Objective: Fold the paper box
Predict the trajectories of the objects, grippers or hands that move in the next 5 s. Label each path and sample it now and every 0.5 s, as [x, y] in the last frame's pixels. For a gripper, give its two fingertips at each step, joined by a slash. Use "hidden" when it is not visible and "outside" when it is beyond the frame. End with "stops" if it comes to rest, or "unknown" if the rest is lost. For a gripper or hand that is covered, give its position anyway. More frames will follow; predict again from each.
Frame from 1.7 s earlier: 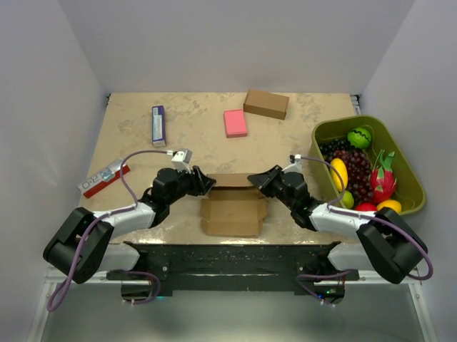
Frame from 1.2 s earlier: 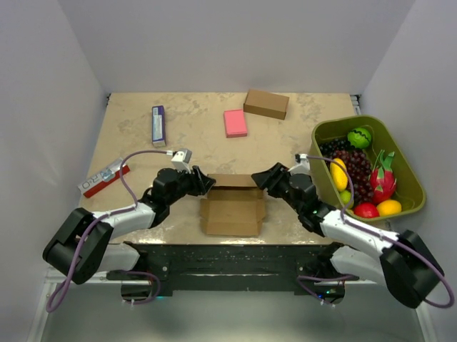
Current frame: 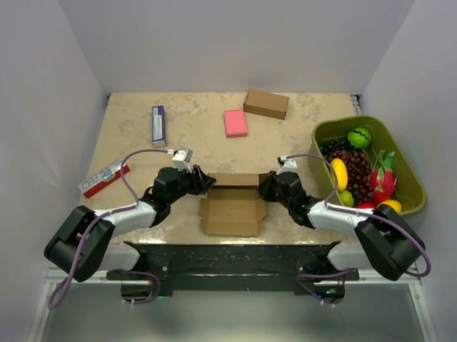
brown foldable cardboard box: [233, 204] [233, 204] [233, 204] [233, 204] [233, 203] [232, 202] [232, 202] [232, 202] [232, 202] [237, 194] [238, 194]
robot's right gripper: [257, 187]/[258, 187] [253, 191]/[254, 191] [266, 189]/[270, 189] [262, 193]/[263, 193] [255, 191]/[255, 191] [252, 190]/[252, 190] [257, 180]/[273, 181] [271, 181]/[292, 181] [273, 179]/[275, 179] [263, 179]/[263, 179] [254, 181]/[268, 179]

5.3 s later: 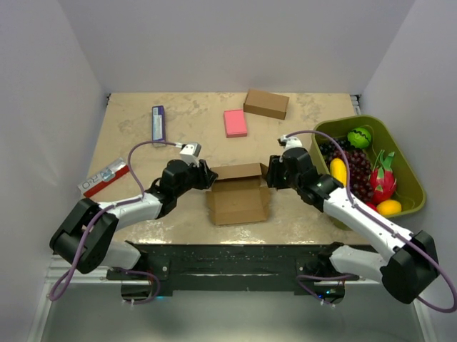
robot's left gripper: [210, 173]/[217, 174] [210, 173]/[217, 174] [209, 172]/[217, 174] [210, 172]/[217, 174] [210, 172]/[217, 174] [210, 172]/[217, 174] [210, 170]/[217, 172] [208, 166]/[218, 170] [217, 153]/[234, 162] [249, 188]/[256, 193] [261, 194]/[265, 197]
robot's right gripper: [265, 177]/[274, 176] [259, 197]/[261, 197] [262, 198]/[265, 198] [266, 184]/[277, 185] [272, 184]/[286, 185] [277, 182]/[279, 182] [272, 180]/[272, 180] [272, 178]/[272, 178] [269, 182]/[270, 182] stops

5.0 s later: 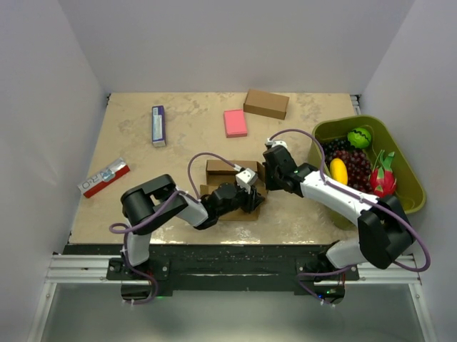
robot's left gripper: [261, 194]/[264, 197] [261, 197]/[263, 198] [259, 194]/[263, 198] [224, 169]/[240, 176] [198, 164]/[216, 167] [204, 170]/[214, 171] stops
robot's right gripper: [269, 183]/[269, 183] [268, 183]/[268, 183] [267, 185]/[267, 185] [267, 184]/[267, 184] [267, 184]/[267, 184] [267, 184]/[267, 184] [256, 189]/[256, 189] [244, 188]/[260, 185] [264, 180]/[280, 180] [254, 185]/[269, 182] [244, 188]/[259, 182]

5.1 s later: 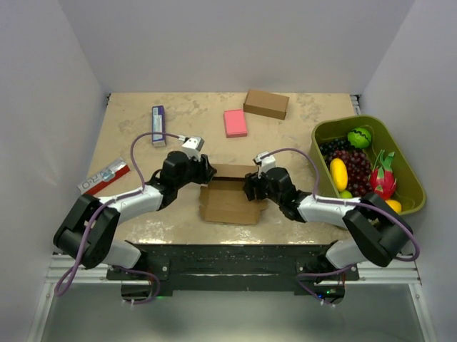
brown foldable cardboard box: [232, 194] [233, 193] [236, 193] [239, 192] [240, 190] [240, 188] [236, 180] [234, 184] [232, 192] stops
robot's left gripper: [207, 168]/[215, 170] [208, 168]/[216, 170] [210, 168]/[218, 170] [212, 169]/[219, 171] [212, 169]/[219, 171] [212, 168]/[219, 170] [214, 169]/[220, 171] [203, 165]/[218, 170] [196, 167]/[214, 171] [201, 173]/[211, 175] [205, 172]/[212, 174]
robot's right gripper: [244, 187]/[257, 181] [250, 183]/[262, 180] [253, 177]/[260, 176] [253, 175]/[261, 174] [253, 173]/[261, 172] [259, 169]/[260, 169] [260, 167]/[262, 167] [258, 167]/[259, 167] [250, 173]/[251, 173] [249, 173]/[250, 172] [252, 168]/[253, 168]

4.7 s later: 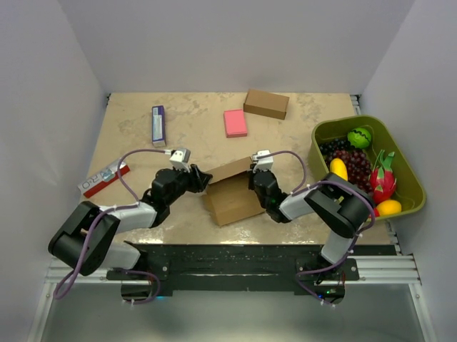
robot's left gripper: [204, 173]/[211, 175] [204, 172]/[214, 175] [198, 162]/[215, 166] [210, 133]/[230, 145] [208, 151]/[226, 164] [235, 146]/[249, 157] [256, 152]/[264, 159] [258, 161]/[264, 167] [248, 155]/[261, 166] [216, 139]/[233, 150] [211, 148]/[228, 160]
robot's right gripper: [251, 170]/[252, 170] [250, 168]/[253, 168] [251, 179]/[270, 176] [261, 192]/[281, 192] [265, 213]/[277, 221] [264, 210]/[273, 220] [264, 210]/[272, 219] [265, 209]/[272, 218] [266, 207]/[272, 215] [262, 202]/[268, 209] [266, 202]/[269, 205]

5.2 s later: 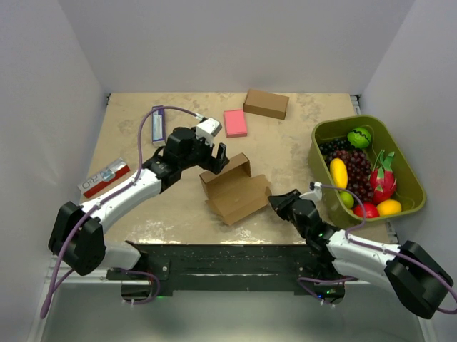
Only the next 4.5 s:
brown foldable cardboard box: [234, 190] [233, 190] [253, 162] [257, 157] [247, 175] [245, 180] [243, 184] [241, 185] stops
robot's left gripper: [211, 149]/[228, 160] [210, 149]/[228, 160] [203, 143]/[222, 154] [210, 131]/[225, 153] [207, 136]/[220, 164] [217, 144]/[225, 169] [223, 156]/[227, 169] [226, 166]/[226, 166] [224, 164]/[224, 164] [220, 163]/[220, 163]
robot's right gripper: [269, 197]/[271, 199] [267, 198]/[267, 198] [267, 149]/[267, 149] [257, 133]/[257, 133] [249, 148]/[249, 148] [243, 156]/[243, 156] [241, 159]/[241, 159] [238, 162]/[246, 148] [272, 153]/[296, 148] [271, 177]/[290, 177]

